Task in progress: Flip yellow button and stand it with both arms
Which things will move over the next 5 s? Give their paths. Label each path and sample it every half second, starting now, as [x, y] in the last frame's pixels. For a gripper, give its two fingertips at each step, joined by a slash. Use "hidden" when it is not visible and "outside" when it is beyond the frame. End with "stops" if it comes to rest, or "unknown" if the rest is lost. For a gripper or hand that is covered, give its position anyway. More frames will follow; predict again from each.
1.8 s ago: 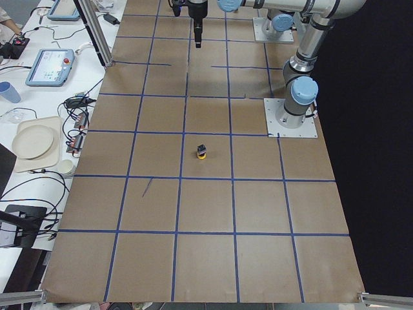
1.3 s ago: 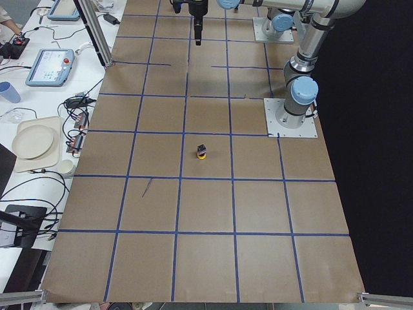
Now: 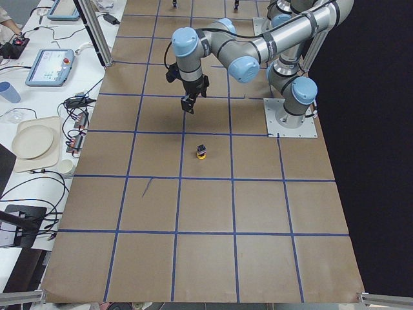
yellow and black button: [201, 152] [201, 152] [201, 152] [201, 152] [201, 152] [202, 152] [202, 151] [204, 144] [204, 132] [203, 102] hidden
robot's left gripper: [194, 112]/[204, 97] [186, 141]/[202, 129] [193, 152]/[209, 143] [197, 155]/[212, 147] [197, 153]/[212, 145] [197, 153]/[212, 146] [201, 152]/[208, 149] [201, 151]/[208, 148] [204, 132]/[211, 128] [203, 94]/[209, 88] [207, 47]/[210, 39]

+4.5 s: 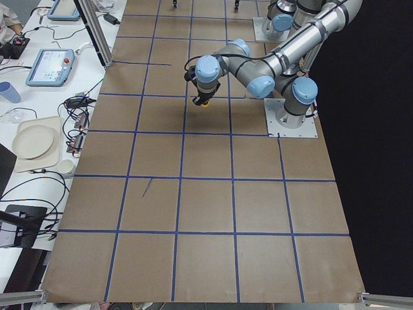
robot's left gripper: [203, 93]/[209, 87] [207, 46]/[210, 38] [205, 3]/outside outside outside outside outside stops

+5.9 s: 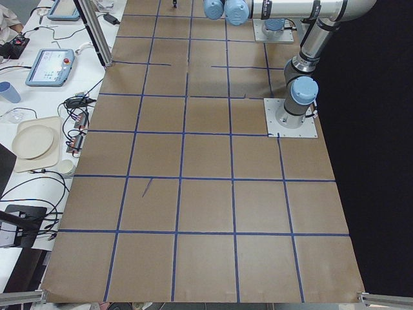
robot's left gripper: outside outside outside outside outside outside [198, 1]/outside [197, 27]/[198, 10] [197, 42]/[200, 30] [197, 45]/[200, 34] [197, 45]/[199, 33]
robot's right gripper: outside outside outside outside outside outside outside outside outside outside [210, 1]/[205, 1]

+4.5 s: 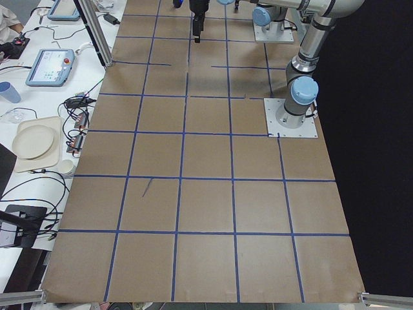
robot's right gripper: outside [210, 1]/[205, 1] [210, 3]/[205, 3] [210, 4]/[205, 4] [212, 3]/[202, 3] outside outside outside outside outside outside

